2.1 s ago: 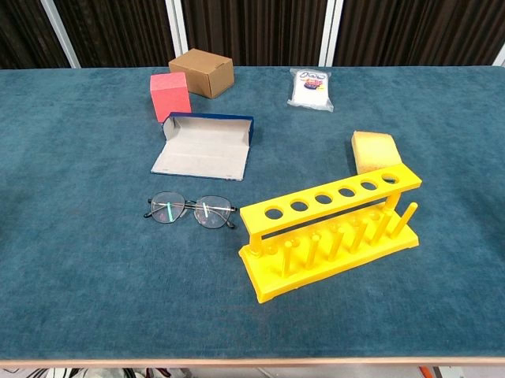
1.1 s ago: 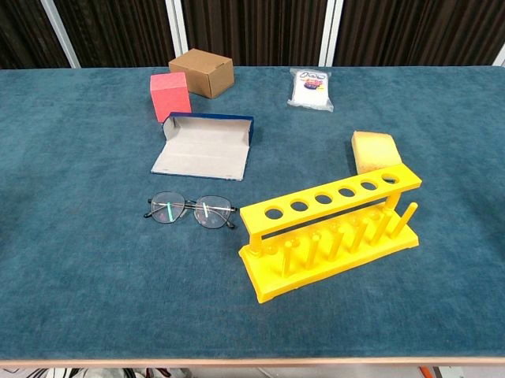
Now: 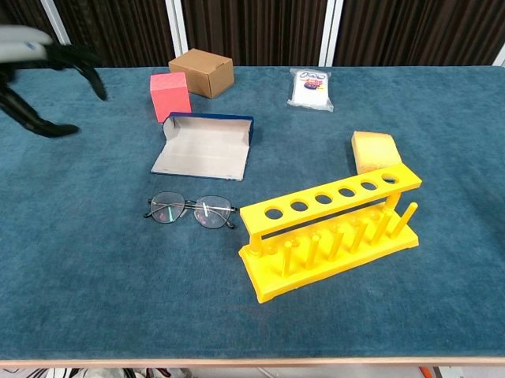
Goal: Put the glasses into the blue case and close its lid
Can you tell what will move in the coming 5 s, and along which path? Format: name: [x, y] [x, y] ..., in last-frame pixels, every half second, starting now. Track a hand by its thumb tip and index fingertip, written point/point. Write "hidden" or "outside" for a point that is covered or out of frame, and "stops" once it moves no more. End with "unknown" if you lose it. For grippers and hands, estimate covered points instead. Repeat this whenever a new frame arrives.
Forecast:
wire-frame glasses: [191, 210] [191, 210] [191, 210] [191, 210] [191, 210] [191, 210] [191, 210] [189, 209] [188, 208] [186, 203] [187, 182]
five-fingered robot hand: [77, 129]/[104, 98] [152, 167]/[164, 149] [177, 187]/[184, 173] [186, 202]/[192, 189] [191, 207]/[196, 196] [189, 205]/[192, 197] [189, 203]/[191, 196] [191, 202]/[190, 198] [191, 202]/[189, 199] [188, 197]/[188, 195] [187, 176]/[189, 173]

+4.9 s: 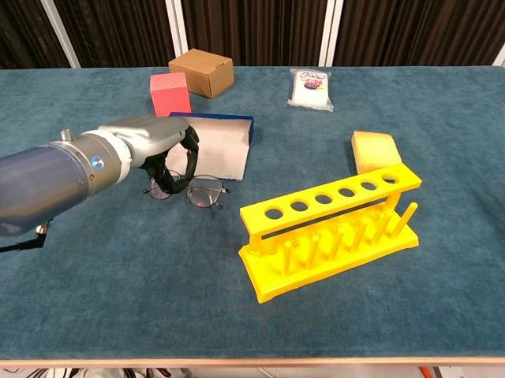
wire-frame glasses: [186, 189] [193, 152] [198, 140] [205, 140] stops
five-fingered robot hand: [186, 182]/[188, 180] [191, 147]/[192, 145] [195, 138]/[197, 135] [202, 139]/[204, 135] [203, 138]/[206, 134] [204, 140]/[208, 136] [206, 138]/[212, 130] [204, 128]/[209, 112] [182, 144]/[179, 138] [182, 162]/[177, 155] [192, 171]/[186, 164]

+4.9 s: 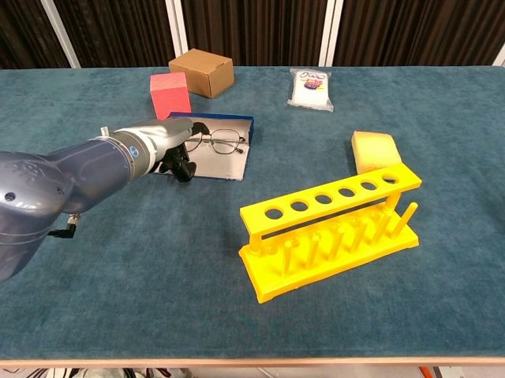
wire-frame glasses: [207, 141] [207, 141] [207, 139] [205, 135] [204, 131] stops
five-fingered robot hand: [192, 170]/[186, 163] [193, 172]/[187, 165] [192, 171]/[186, 164] [190, 166]/[183, 158] [191, 160]/[184, 152] [194, 155]/[187, 147] [195, 154]/[187, 146] [186, 159]/[176, 148] [163, 179]/[170, 138] [178, 183]/[199, 140] [181, 181]/[204, 134]

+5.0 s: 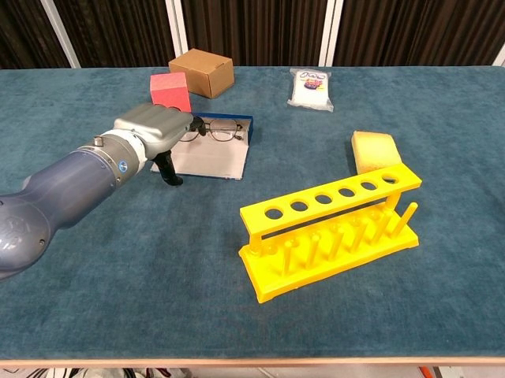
wire-frame glasses: [206, 130] [206, 130] [207, 128] [208, 124] [209, 121] [210, 120] [210, 121] [209, 121] [210, 124] [192, 142] hidden
blue glasses case: [204, 145] [204, 145] [206, 143] [208, 133] [209, 126] [210, 126] [210, 126] [209, 126] [209, 129] [189, 145] [179, 155]
five-fingered robot hand: [181, 181]/[204, 134] [188, 179]/[209, 135] [191, 176]/[211, 134] [193, 161]/[213, 127] [199, 153]/[216, 127] [202, 155]/[215, 135] [199, 154]/[209, 139] [195, 153]/[203, 141] [191, 152]/[197, 143] [158, 155]/[163, 147] [152, 147]/[156, 141]

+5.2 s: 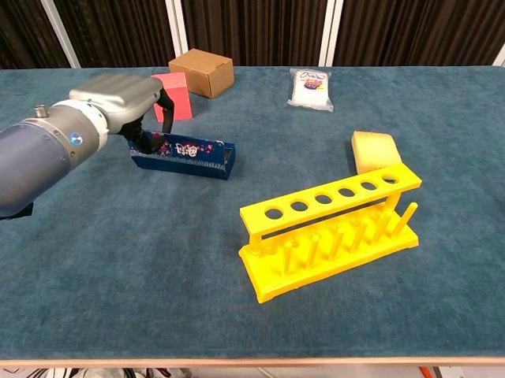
blue glasses case: [182, 155] [185, 147] [183, 145] [183, 148] stops
five-fingered robot hand: [162, 142]/[165, 136] [165, 127]/[168, 122] [166, 126]/[169, 121] [164, 136]/[170, 98] [158, 140]/[163, 89] [158, 156]/[172, 111] [167, 160]/[176, 131] [166, 156]/[172, 132] [163, 156]/[168, 125] [125, 144]/[137, 88] [17, 138]/[43, 61]

